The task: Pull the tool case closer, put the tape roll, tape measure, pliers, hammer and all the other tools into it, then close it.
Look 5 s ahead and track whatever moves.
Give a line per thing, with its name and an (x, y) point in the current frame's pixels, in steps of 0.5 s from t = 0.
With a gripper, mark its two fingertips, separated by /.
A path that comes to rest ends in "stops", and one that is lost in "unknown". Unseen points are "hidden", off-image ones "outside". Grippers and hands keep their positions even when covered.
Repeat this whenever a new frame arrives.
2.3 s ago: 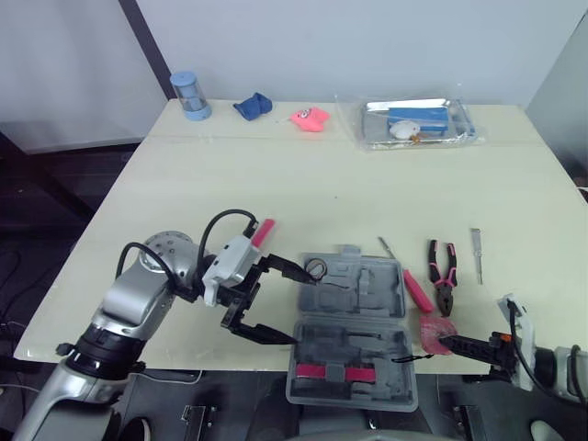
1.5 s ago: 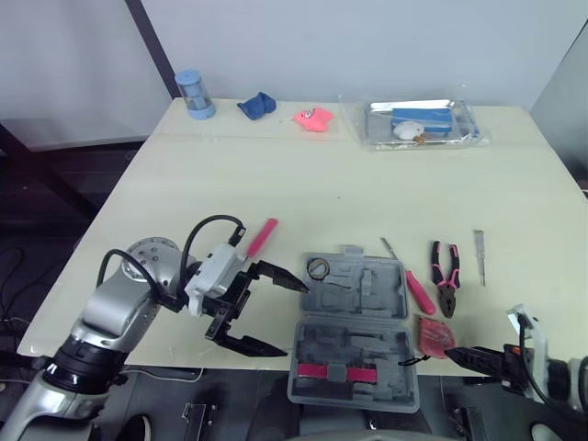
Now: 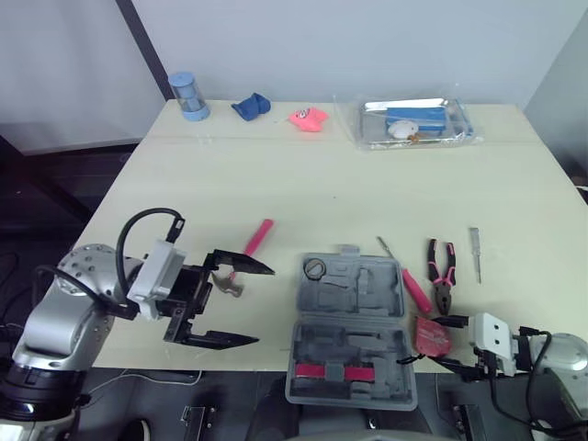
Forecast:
pink tape measure: (432, 337) (444, 323) (413, 295) (386, 277) (383, 274) stops
left gripper: (275, 273)/(259, 340) (277, 274)/(264, 340) (273, 265)/(265, 327) (268, 258)/(263, 317) (268, 255)/(262, 313) (269, 255)/(263, 313) (270, 255)/(264, 313) (270, 255)/(265, 312) (271, 255)/(266, 312) (253, 248)/(258, 299) (192, 257)/(215, 287)
right gripper: (429, 320)/(428, 356) (436, 303)/(440, 343) (409, 280)/(412, 312) (383, 266)/(385, 292) (379, 263)/(381, 289) (376, 259)/(377, 282) (378, 254)/(377, 268) (379, 255)/(377, 266) (380, 261)/(377, 270) (386, 261)/(383, 271) (472, 267)/(465, 273)

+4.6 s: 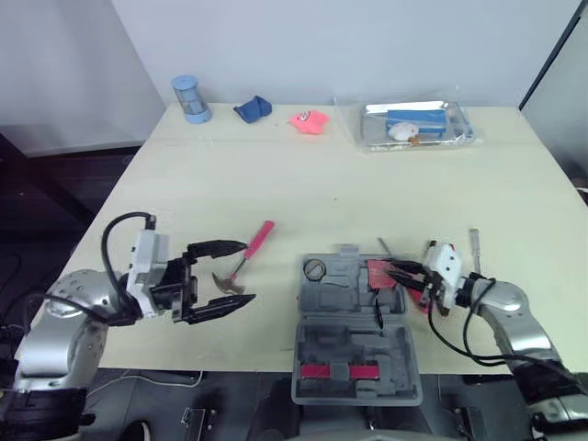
pink and black pliers: (443, 277) (443, 277) (443, 277) (443, 277) (443, 277) (443, 277) (443, 277) (443, 277) (444, 271) (431, 265) (375, 277)
left gripper: (249, 246)/(256, 296) (177, 259)/(205, 285) (138, 297)/(173, 310) (141, 292)/(175, 306) (192, 283)/(211, 314) (243, 274)/(246, 322) (286, 267)/(275, 329) (292, 267)/(280, 332) (292, 265)/(282, 329) (288, 262)/(279, 325) (260, 264)/(253, 322)
right gripper: (387, 261)/(385, 271) (493, 268)/(485, 274) (560, 306)/(528, 312) (561, 296)/(524, 305) (520, 292)/(491, 299) (479, 287)/(458, 293) (446, 285)/(431, 289) (447, 286)/(431, 289) (447, 281)/(442, 283) (443, 275)/(437, 281) (401, 275)/(398, 292)

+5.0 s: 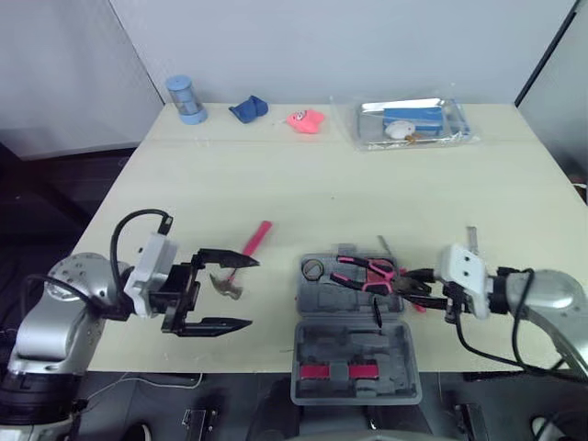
pink and black pliers: (375, 277) (348, 295) (339, 296) stops
left gripper: (260, 264)/(253, 322) (239, 257)/(235, 311) (240, 259)/(235, 313) (241, 263)/(237, 317) (241, 264)/(237, 318) (242, 264)/(238, 318) (242, 266)/(239, 320) (245, 271)/(244, 324) (187, 264)/(210, 296) (140, 313)/(169, 333) (184, 304)/(204, 327)
right gripper: (401, 275)/(398, 292) (372, 288)/(370, 301) (362, 289)/(360, 304) (357, 290)/(359, 309) (343, 276)/(341, 307) (343, 280)/(347, 301) (341, 286)/(349, 297) (345, 284)/(349, 296) (461, 260)/(459, 264) (577, 319)/(542, 327) (503, 299)/(479, 319)

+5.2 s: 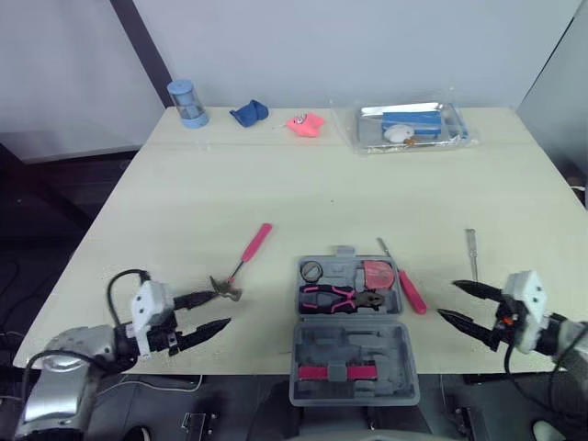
pink tape measure: (378, 274) (378, 274) (378, 274) (378, 274) (378, 274) (378, 274) (379, 274) (379, 269) (378, 261) (376, 252) (376, 244)
pink and black pliers: (339, 300) (339, 300) (339, 300) (339, 300) (339, 300) (339, 300) (340, 299) (339, 291) (338, 282) (337, 274) (338, 266)
grey tool case: (352, 332) (352, 332) (352, 332) (352, 332) (352, 332) (352, 332) (353, 331) (351, 323) (348, 311) (348, 301) (349, 292)
black tape roll: (311, 272) (311, 272) (311, 272) (311, 272) (311, 272) (311, 272) (313, 271) (314, 263) (313, 255) (312, 247) (312, 241)
left gripper: (220, 293)/(231, 319) (259, 320)/(259, 322) (268, 323)/(268, 326) (279, 325)/(279, 328) (292, 325)/(292, 328) (301, 321)/(301, 323) (305, 318)/(305, 320) (304, 308)/(304, 310) (303, 297)/(303, 299) (304, 289)/(304, 291) (305, 283)/(305, 285)
right gripper: (451, 282)/(436, 311) (411, 313)/(411, 316) (403, 315)/(403, 318) (397, 317)/(397, 319) (397, 317)/(397, 319) (396, 318)/(396, 320) (396, 318)/(396, 320) (394, 312)/(394, 314) (390, 302)/(390, 304) (389, 292)/(389, 294) (389, 285)/(389, 287)

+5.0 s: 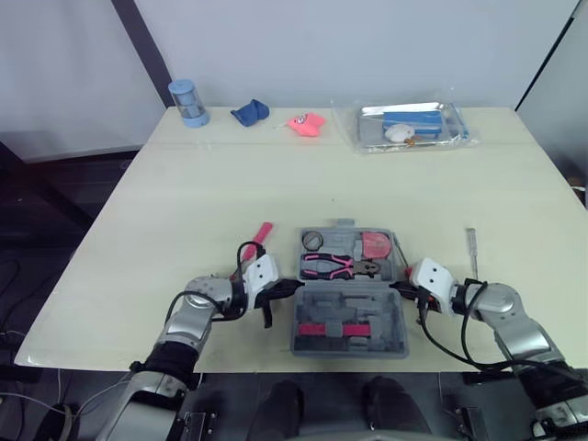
left gripper: (305, 283)/(305, 285) (305, 281)/(305, 283) (304, 280)/(304, 281) (302, 278)/(302, 280) (300, 277)/(300, 280) (299, 278)/(299, 280) (298, 278)/(298, 280) (288, 275)/(288, 278) (230, 274)/(237, 282) (155, 295)/(180, 309) (156, 291)/(182, 316)
right gripper: (389, 285)/(389, 287) (388, 282)/(388, 284) (388, 280)/(388, 282) (385, 277)/(385, 279) (383, 277)/(383, 278) (383, 277)/(383, 279) (384, 279)/(384, 280) (394, 278)/(394, 280) (450, 284)/(446, 288) (535, 311)/(510, 319) (537, 285)/(499, 295)

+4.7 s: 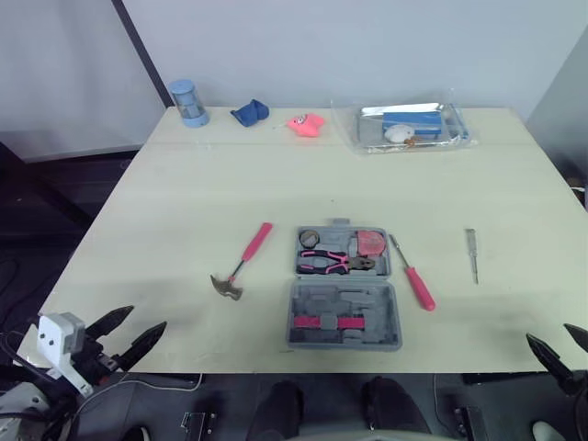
clear tester screwdriver: (473, 255) (473, 255) (473, 255) (474, 254) (473, 248) (442, 243) (365, 271) (331, 291) (322, 289) (318, 289) (317, 287)
left gripper: (134, 306)/(167, 322) (171, 281)/(192, 312) (218, 256)/(230, 302) (257, 236)/(260, 294) (260, 238)/(260, 297) (253, 240)/(253, 297) (245, 251)/(242, 306) (234, 263)/(230, 317) (230, 265)/(224, 319) (232, 266)/(226, 321) (234, 266)/(228, 321)
right gripper: (564, 323)/(526, 333) (519, 260)/(481, 269) (497, 254)/(466, 257) (479, 249)/(457, 248) (474, 246)/(469, 248) (444, 241)/(439, 247) (368, 266)/(366, 275) (334, 289)/(334, 294) (325, 287)/(325, 292) (321, 287)/(321, 292) (325, 283)/(324, 293)

